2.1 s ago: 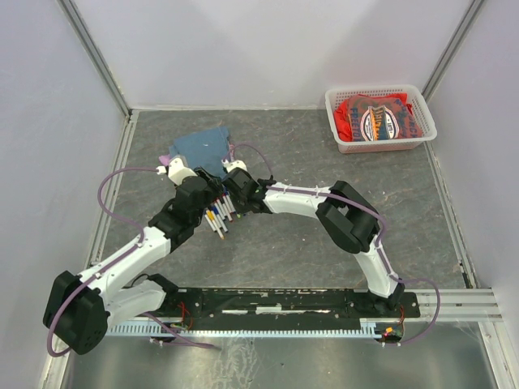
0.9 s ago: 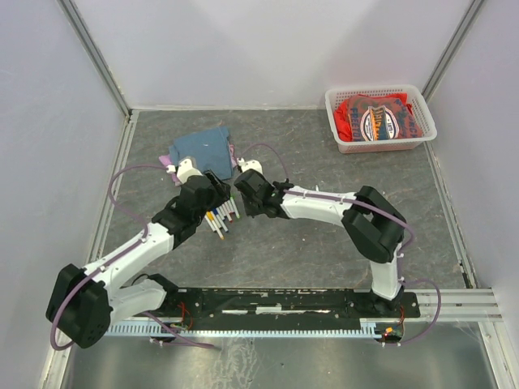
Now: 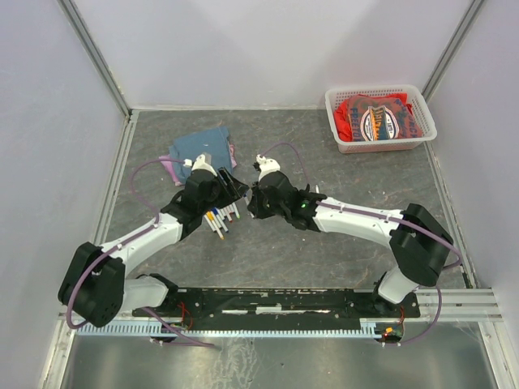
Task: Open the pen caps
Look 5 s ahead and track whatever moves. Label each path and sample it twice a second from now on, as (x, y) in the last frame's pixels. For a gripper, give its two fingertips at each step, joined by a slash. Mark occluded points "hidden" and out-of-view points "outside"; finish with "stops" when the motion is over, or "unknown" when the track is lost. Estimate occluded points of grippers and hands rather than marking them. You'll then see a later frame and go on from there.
white pen with blue tip: (249, 205) (248, 206) (249, 207) (251, 206) (252, 205) (252, 203) (252, 202) (254, 202) (260, 204) (265, 206) (269, 209)
blue pen cap: (244, 193) (243, 194) (244, 194) (246, 193) (247, 192) (247, 190) (247, 189) (249, 189) (254, 191) (258, 191) (252, 182)
robot's left gripper: (236, 193)/(248, 187) (242, 190)/(250, 186) (247, 187)/(249, 186) (251, 186)/(252, 185) (252, 183)/(253, 182) (252, 182)/(253, 181) (254, 181)/(255, 180) (251, 182)/(252, 181) (251, 182)/(252, 181) (264, 180)/(265, 180) (258, 173)/(259, 173)
robot's right gripper: (249, 207)/(249, 207) (248, 210)/(248, 210) (249, 210)/(249, 210) (246, 210)/(250, 209) (247, 210)/(253, 208) (252, 207)/(259, 205) (248, 209)/(251, 209) (251, 210)/(251, 210) (255, 207)/(255, 207) (261, 210)/(261, 210) (263, 217)/(263, 217)

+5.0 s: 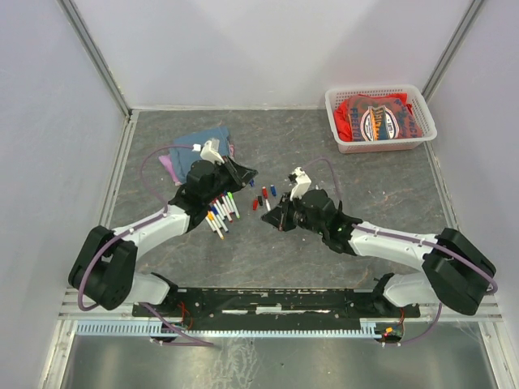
white pen with blue tip: (269, 209) (280, 201) hidden hidden hidden hidden hidden hidden hidden hidden hidden
blue pen cap: (251, 182) (248, 186) hidden hidden hidden (251, 199) (251, 199) (251, 199) hidden hidden hidden
robot's left gripper: (255, 173)/(257, 172) (251, 178)/(253, 178) (249, 192)/(251, 191) (249, 192)/(251, 192) (251, 192)/(254, 191) (249, 193)/(255, 193) (249, 191)/(256, 191) (241, 186)/(249, 185) (225, 187)/(236, 183) (208, 194)/(222, 187) (205, 195)/(218, 187)
robot's right gripper: (263, 217)/(263, 217) (276, 207)/(276, 207) (288, 206)/(288, 206) (293, 207)/(293, 207) (296, 203)/(298, 203) (297, 202)/(301, 202) (300, 203)/(304, 202) (301, 201)/(305, 200) (279, 193)/(285, 191) (240, 196)/(248, 193) (231, 200)/(238, 197)

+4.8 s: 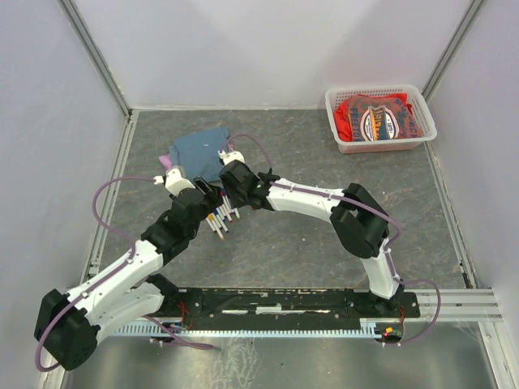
white pen with green tip: (234, 206) (234, 206) (234, 206) (235, 206) (235, 205) (236, 205) (238, 204) (241, 207) (249, 210) stops
robot's left gripper: (205, 195)/(218, 188) (203, 195)/(216, 188) (203, 195)/(216, 187) (203, 195)/(216, 187) (202, 195)/(215, 187) (202, 195)/(215, 187) (201, 195)/(214, 187) (202, 197)/(216, 189) (211, 200)/(225, 193) (226, 201)/(240, 194) (237, 199)/(248, 192)
robot's right gripper: (232, 200)/(239, 197) (232, 204)/(239, 201) (233, 206)/(240, 204) (233, 206)/(240, 203) (234, 207)/(241, 204) (235, 207)/(241, 205) (238, 206)/(238, 206) (242, 209)/(242, 209) (251, 214)/(251, 214) stops

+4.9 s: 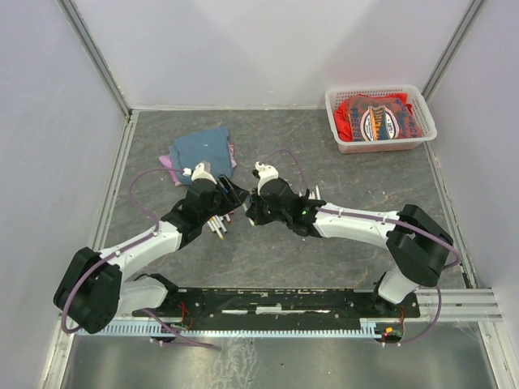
white pen with green tip: (248, 211) (246, 212) (246, 213) (246, 211) (246, 211) (248, 211) (250, 210) (250, 208) (249, 207) (252, 208) (261, 210)
robot's left gripper: (236, 199)/(248, 193) (239, 195)/(247, 190) (241, 193)/(246, 189) (243, 193)/(247, 190) (245, 192)/(246, 191) (247, 191)/(248, 190) (251, 191)/(252, 190) (250, 189)/(251, 188) (246, 187)/(247, 186) (247, 186)/(249, 185) (251, 186)/(252, 185)

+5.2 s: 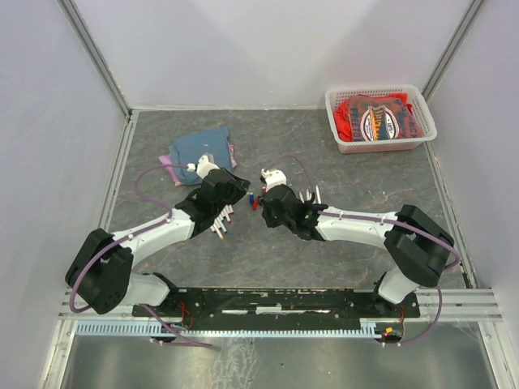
white pen with green tip: (264, 211) (269, 213) (271, 211) hidden hidden hidden (296, 203) (296, 203) (295, 203) (291, 203) (291, 203)
green pen cap: (248, 191) (250, 189) (252, 186) hidden hidden hidden hidden hidden hidden (259, 181) hidden
robot's left gripper: (247, 184)/(248, 183) (250, 178)/(252, 177) (255, 176)/(257, 175) (257, 183)/(259, 182) (258, 181)/(261, 180) (258, 181)/(261, 181) (260, 180)/(262, 179) (258, 181)/(263, 180) (255, 180)/(261, 179) (229, 178)/(241, 174) (208, 190)/(221, 184)
robot's right gripper: (264, 214)/(265, 214) (265, 218)/(265, 218) (271, 211)/(271, 211) (287, 207)/(287, 207) (292, 205)/(293, 205) (296, 205)/(297, 205) (297, 203)/(299, 203) (297, 202)/(299, 202) (297, 201)/(300, 200) (270, 188)/(276, 186) (239, 201)/(246, 198)

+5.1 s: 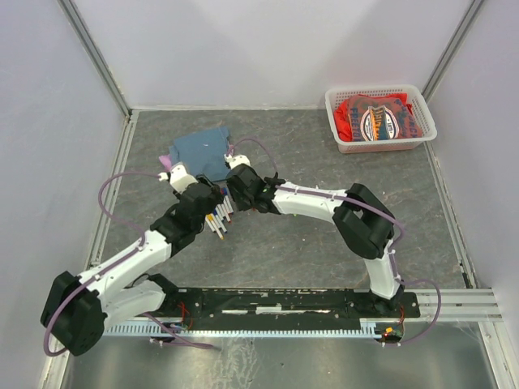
white pen with blue cap: (229, 201) (229, 201) (229, 201) (229, 201) (230, 201) hidden hidden hidden (249, 213) stops
robot's left gripper: (205, 193)/(217, 186) (199, 197)/(210, 188) (198, 198)/(209, 189) (197, 199)/(208, 190) (197, 199)/(208, 190) (197, 200)/(208, 191) (197, 201)/(208, 192) (197, 203)/(210, 192) (208, 205)/(222, 195) (228, 203)/(241, 194) (239, 202)/(249, 194)
robot's right gripper: (236, 203)/(243, 200) (227, 201)/(234, 198) (228, 203)/(235, 200) (228, 204)/(236, 201) (229, 205)/(236, 202) (230, 205)/(236, 202) (232, 204)/(234, 203) (235, 205)/(235, 205) (252, 219)/(252, 219) (251, 219)/(251, 219) (248, 219)/(248, 219)

